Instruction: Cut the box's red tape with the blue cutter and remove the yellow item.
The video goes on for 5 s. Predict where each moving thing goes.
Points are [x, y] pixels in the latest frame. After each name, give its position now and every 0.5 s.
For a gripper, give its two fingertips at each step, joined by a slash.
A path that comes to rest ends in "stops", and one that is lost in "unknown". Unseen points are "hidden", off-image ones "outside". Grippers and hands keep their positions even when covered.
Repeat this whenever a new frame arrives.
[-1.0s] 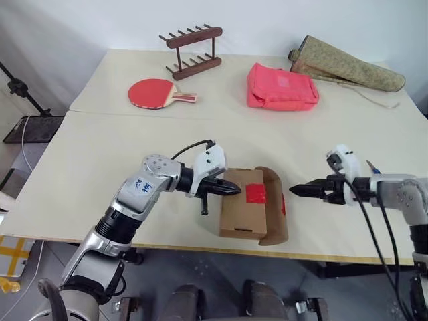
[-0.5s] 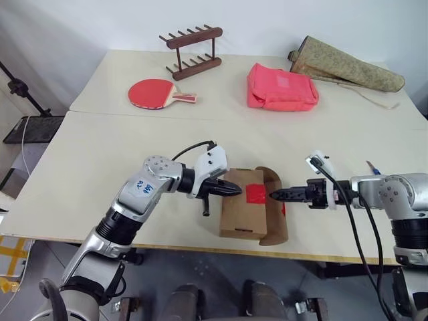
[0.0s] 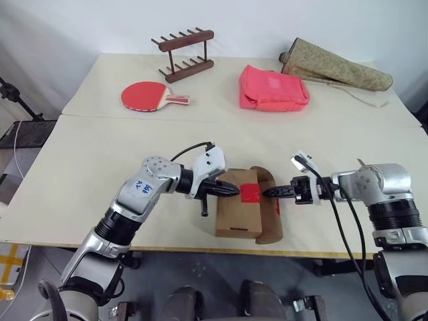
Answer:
cardboard box with red tape: [248, 204] [247, 205] [282, 196] [299, 189] [297, 187] [291, 186] [298, 187] [295, 203] [292, 206] [290, 204] [297, 203]
left gripper: [239, 193]/[238, 190] [238, 195]/[237, 192] [268, 185]/[267, 182] [271, 187]/[270, 185] [258, 194]/[257, 192] [269, 177]/[267, 174] [268, 184]/[266, 181] [241, 204]/[239, 202] [202, 211]/[201, 200] [162, 214]/[161, 193] [167, 188]/[167, 156]
right gripper: [262, 193]/[264, 195] [255, 197]/[256, 199] [290, 187]/[291, 189] [301, 174]/[303, 176] [294, 169]/[296, 171] [286, 168]/[288, 170] [299, 167]/[301, 169] [308, 186]/[310, 188] [320, 192]/[319, 207] [333, 193]/[328, 224] [350, 204]/[341, 245]

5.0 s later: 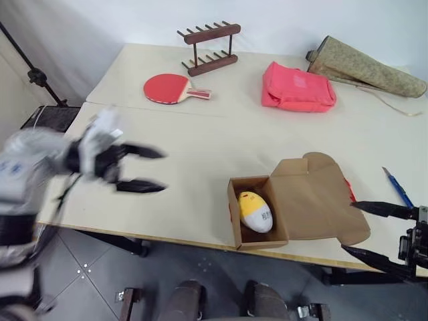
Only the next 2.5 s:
cardboard box with red tape: [297, 203] [296, 201] [295, 200] [287, 199] [292, 201] [292, 203]
yellow and white oval item: [255, 212] [257, 204] [258, 197] [249, 170] [164, 168] [134, 169]
left gripper: [167, 188]/[167, 156] [202, 187]/[203, 165] [237, 186]/[239, 174] [244, 164]/[244, 159] [162, 167]/[156, 160] [137, 170]/[128, 159]
right gripper: [350, 204]/[341, 245] [351, 202]/[337, 242] [351, 199]/[333, 238] [334, 192]/[315, 229] [299, 174]/[286, 211] [287, 169]/[276, 205]

